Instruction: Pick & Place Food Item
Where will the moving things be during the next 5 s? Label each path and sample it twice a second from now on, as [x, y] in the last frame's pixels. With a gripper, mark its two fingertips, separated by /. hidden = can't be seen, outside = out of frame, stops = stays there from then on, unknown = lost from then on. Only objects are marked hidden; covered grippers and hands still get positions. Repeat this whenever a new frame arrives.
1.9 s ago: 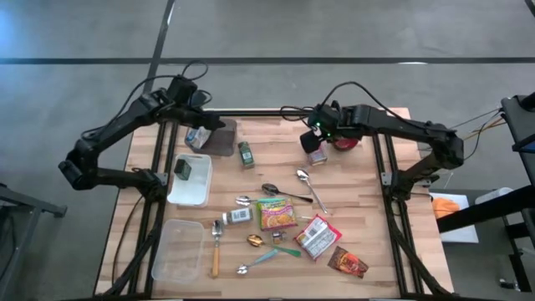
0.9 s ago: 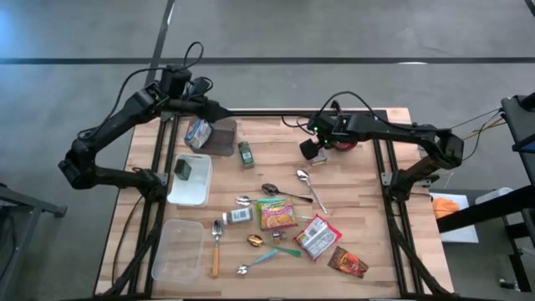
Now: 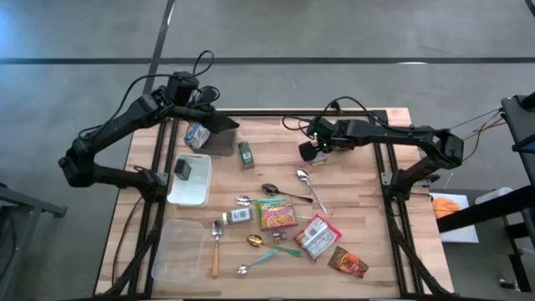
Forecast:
spice bottle with pink cap: [316, 152] [316, 152] [316, 152] [316, 152] [315, 152] [308, 153] [296, 154] [282, 154] [270, 150] stops
robot's left gripper: [232, 122]/[239, 126] [233, 124]/[240, 129] [234, 126]/[240, 132] [234, 127]/[241, 132] [234, 127]/[241, 132] [234, 128]/[241, 133] [231, 143]/[241, 141] [237, 142]/[247, 136] [249, 144]/[257, 137] [258, 148]/[266, 140] [268, 158]/[276, 152]
robot's right gripper: [306, 151]/[319, 145] [306, 155]/[321, 149] [306, 155]/[322, 149] [307, 160]/[323, 154] [308, 159]/[324, 153] [308, 164]/[323, 157] [305, 165]/[317, 158] [282, 171]/[289, 158] [271, 163]/[278, 149] stops

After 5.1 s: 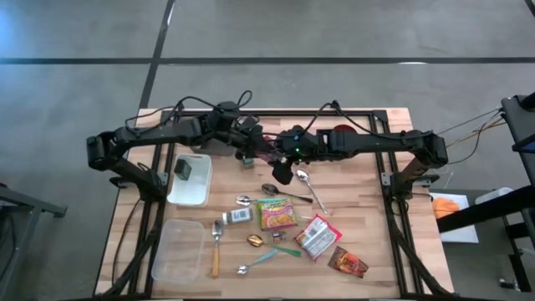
spice bottle with pink cap: [267, 149] [267, 149] [255, 142] [201, 152] [190, 160] [190, 165] [191, 169] stops
robot's left gripper: [269, 158]/[275, 153] [270, 157]/[274, 154] [253, 148]/[257, 145] [200, 156]/[209, 156] [182, 162]/[193, 163] [187, 163]/[198, 164] [188, 168]/[198, 169] [188, 171]/[198, 172] stops

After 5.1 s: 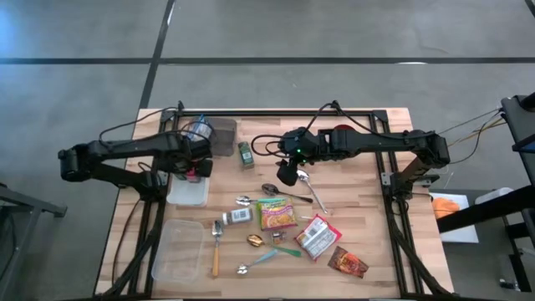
robot's left gripper: [183, 171]/[197, 173] [183, 162]/[198, 165] [190, 159]/[204, 162] [206, 159]/[219, 161] [208, 157]/[220, 162] [210, 160]/[221, 164] [222, 159]/[231, 163] stops
robot's right gripper: [276, 164]/[281, 154] [281, 166]/[287, 156] [299, 171]/[308, 163] [305, 180]/[314, 175] [304, 182]/[313, 176] [306, 185]/[314, 179] [303, 189]/[312, 183] [301, 188]/[310, 182] [304, 190]/[312, 184] [303, 187]/[308, 183] [305, 183]/[305, 183]

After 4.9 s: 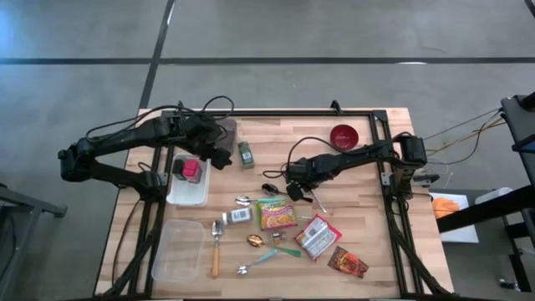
silver metal spoon: [312, 191] [309, 182] [300, 156] [289, 139] [284, 128] [281, 123] [280, 125] [279, 125] [278, 125] [277, 125] [256, 142]
robot's left gripper: [222, 158]/[231, 164] [222, 158]/[231, 163] [238, 148]/[245, 153] [250, 138]/[254, 144] [258, 134]/[261, 141] [273, 138]/[276, 145] [280, 135]/[282, 141] [281, 138]/[282, 138] [281, 139]/[281, 139] [280, 140]/[280, 140] [261, 140]/[261, 140]
robot's right gripper: [305, 184]/[306, 184] [302, 178]/[302, 178] [297, 150]/[297, 150] [287, 135]/[287, 135] [281, 120]/[281, 120] [280, 118]/[280, 117] [278, 119]/[278, 119] [277, 121]/[277, 121] [275, 123]/[276, 123] [272, 129]/[276, 124] [271, 130]/[277, 122]

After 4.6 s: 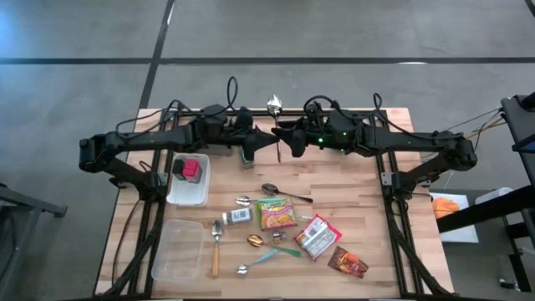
silver metal spoon: [277, 125] [250, 146] [224, 166] [203, 187] [189, 204] [180, 222] [181, 245] stops
robot's left gripper: [279, 140]/[279, 140] [254, 142]/[254, 142] [218, 167]/[218, 167] [197, 199]/[197, 199] [182, 214]/[182, 214] [173, 234]/[173, 234] [177, 254]/[177, 254] stops
robot's right gripper: [271, 129]/[277, 124] [271, 130]/[277, 121] [272, 134]/[279, 126] [272, 138]/[278, 130] [276, 150]/[282, 141] [283, 159]/[288, 149] [285, 171]/[288, 160] [287, 179]/[290, 168] [288, 186]/[291, 175] [288, 188]/[291, 176] [288, 191]/[291, 179]

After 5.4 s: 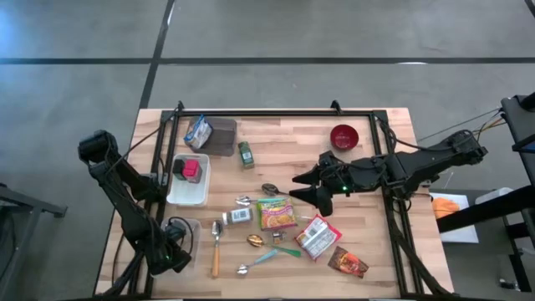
silver metal spoon: [181, 248] [181, 248] [181, 248] [181, 249] [181, 249] [182, 246] [182, 238] stops
clear plastic container: [176, 248] [176, 248] [176, 249] [176, 249] [175, 249] [174, 246] [176, 236] stops
robot's left gripper: [174, 255]/[176, 257] [171, 257]/[178, 263] [179, 255]/[187, 260] [208, 244]/[213, 247] [210, 242]/[218, 248] [205, 242]/[222, 251] [207, 240]/[224, 249] [210, 240]/[221, 251] [210, 245]/[217, 253] [215, 246]/[220, 254] [232, 243]/[234, 252]
robot's right gripper: [289, 193]/[292, 181] [289, 194]/[292, 182] [289, 193]/[292, 182] [290, 197]/[293, 185] [292, 201]/[294, 189] [292, 201]/[294, 189] [292, 201]/[294, 189] [292, 201]/[294, 189] [292, 202]/[294, 189] [294, 207]/[295, 194] [295, 207]/[299, 198]

